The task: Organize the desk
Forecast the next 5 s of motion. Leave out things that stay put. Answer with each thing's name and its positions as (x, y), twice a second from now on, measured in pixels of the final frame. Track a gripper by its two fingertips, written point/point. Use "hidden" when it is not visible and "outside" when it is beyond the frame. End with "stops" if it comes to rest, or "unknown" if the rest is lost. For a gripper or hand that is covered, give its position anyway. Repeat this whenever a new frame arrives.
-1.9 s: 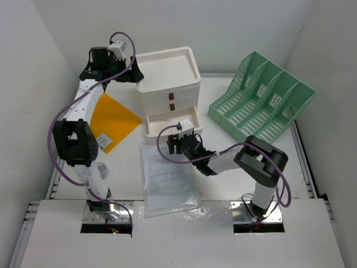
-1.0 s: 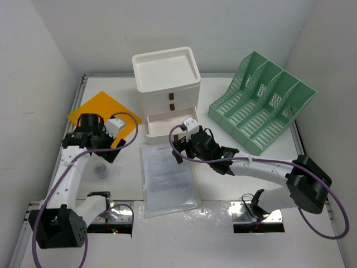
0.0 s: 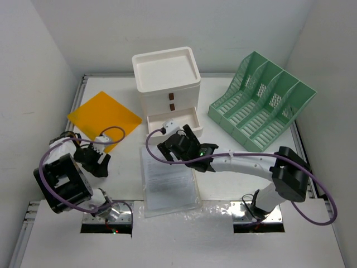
small clear round container: hidden (104, 136) (132, 129) (140, 125) (147, 122) hidden hidden (177, 127) (177, 122) hidden hidden
white drawer with brown handle: (173, 126) (173, 126) (173, 126) (173, 126) (173, 126) (173, 126) (173, 126) (173, 126) (173, 122) (170, 115) (170, 115)
robot's left gripper: (98, 167)/(108, 175) (98, 145)/(105, 152) (141, 124)/(143, 136) (148, 118)/(150, 131) (144, 113)/(150, 133) (123, 96)/(139, 111) (122, 65)/(141, 74) (130, 69)/(148, 72) (134, 68)/(147, 71) stops
robot's right gripper: (169, 152)/(186, 139) (159, 150)/(175, 135) (152, 130)/(166, 121) (144, 126)/(156, 120) (152, 125)/(160, 123) (169, 125)/(185, 118) (176, 124)/(187, 120) (176, 141)/(186, 138) (174, 130)/(176, 129) (173, 115)/(174, 115) (172, 118)/(185, 115)

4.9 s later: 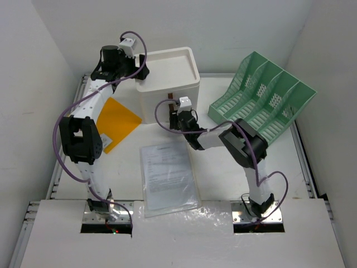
clear document sleeve with papers: (170, 179) (170, 179) (166, 184) (172, 168) (175, 165) (177, 165) (179, 162) (181, 155) (199, 131) (246, 87) (258, 67)
robot's left gripper: (134, 68)/(149, 72) (134, 68)/(150, 73) (132, 72)/(149, 78) (140, 80)/(148, 99) (164, 127)/(162, 146) (174, 130)/(172, 146) (172, 139)/(172, 140) (172, 137)/(172, 139) (158, 96)/(169, 114) (136, 83)/(156, 95) (131, 86)/(152, 97)
robot's right gripper: (171, 118)/(181, 115) (176, 141)/(189, 136) (182, 150)/(182, 150) (179, 136)/(180, 135) (180, 135)/(180, 134) (178, 138)/(179, 138) (180, 148)/(191, 130) (182, 146)/(183, 144) (199, 131)/(199, 131) (250, 96)/(251, 96) (256, 85)/(256, 85)

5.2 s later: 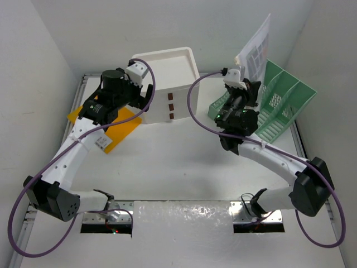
clear document sleeve with papers: (255, 66) (281, 70) (277, 81) (272, 91) (276, 94) (273, 98) (269, 99) (272, 103) stops
robot's left gripper: (131, 86)/(151, 97) (131, 88)/(151, 99) (130, 87)/(150, 99) (129, 87)/(150, 99) (129, 88)/(149, 100) (128, 89)/(148, 101) (100, 102)/(120, 111) (72, 116)/(91, 111) (66, 118)/(80, 107) (72, 122)/(87, 112) (79, 126)/(97, 124)
robot's right gripper: (259, 81)/(260, 81) (282, 80)/(283, 80) (275, 90)/(276, 90) (271, 97)/(271, 97) (277, 98)/(277, 98) (268, 107)/(274, 112) (237, 90)/(259, 96) (206, 97)/(225, 94) (183, 117)/(200, 109) (175, 124)/(192, 113) (179, 128)/(196, 117)

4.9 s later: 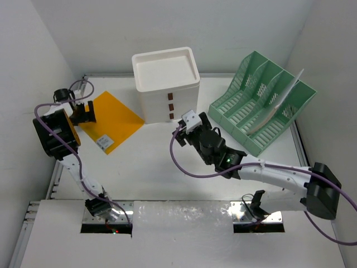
orange folder: (108, 122) (105, 126) (98, 137) (95, 140) (96, 140) (99, 143) (119, 155) (128, 160) (131, 162) (134, 164) (134, 164)
robot's left gripper: (79, 125)/(96, 122) (82, 132)/(97, 135) (77, 140)/(90, 151) (77, 121)/(92, 130) (63, 117)/(81, 116) (74, 126)/(89, 125) (91, 142)/(98, 144) (99, 148)/(105, 152) (98, 154)/(99, 154) (102, 156)/(102, 156) (101, 158)/(102, 158)
robot's right gripper: (177, 127)/(194, 116) (182, 130)/(198, 119) (157, 150)/(168, 134) (134, 154)/(145, 140) (131, 151)/(141, 144) (132, 154)/(142, 147) (137, 154)/(147, 146) (150, 154)/(161, 146) (165, 161)/(175, 157) (155, 174)/(162, 174) (164, 175)/(172, 175)

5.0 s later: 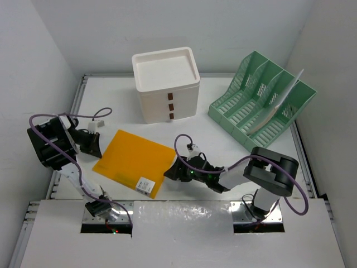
orange folder: (134, 164) (129, 163) (125, 162) (123, 158) (127, 143) (138, 142) (144, 141) (147, 140) (150, 133) (159, 117) (164, 109)
robot's left gripper: (101, 157)/(102, 157) (98, 158)/(99, 158) (97, 157)/(97, 157) (95, 155)/(96, 156) (70, 114)/(84, 125) (84, 106)/(96, 119) (120, 108)/(124, 132) (139, 131)/(139, 140) (144, 132)/(144, 133) (148, 118)/(148, 119) (150, 110)/(150, 111)
robot's right gripper: (165, 174)/(172, 175) (153, 172)/(159, 174) (152, 174)/(154, 174) (143, 167)/(143, 167) (145, 152)/(146, 152) (162, 145)/(162, 145) (162, 144)/(162, 144) (165, 142)/(165, 141) (194, 127)/(210, 110) (205, 126)/(219, 112) (194, 124)/(201, 108)

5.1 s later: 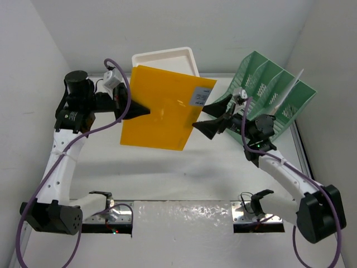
orange folder: (165, 108) (166, 103) (183, 104) (220, 78) (253, 63) (270, 57) (259, 69) (265, 77) (260, 83) (259, 85) (259, 89)
robot's left gripper: (150, 110)/(150, 111) (151, 106)/(152, 106) (133, 87)/(149, 100) (111, 90)/(133, 96) (102, 93)/(126, 96) (103, 94)/(126, 97) (104, 96)/(127, 98) (107, 97)/(129, 100) (109, 97)/(131, 100) (108, 97)/(130, 100) (102, 112)/(124, 116)
robot's right gripper: (193, 123)/(199, 108) (175, 112)/(176, 110) (185, 115)/(187, 113) (217, 100)/(220, 100) (235, 73)/(237, 74) (257, 67)/(259, 68) (250, 80)/(253, 80) (257, 83)/(259, 84) (248, 91)/(253, 95) (236, 87)/(258, 93) (227, 154)/(247, 154)

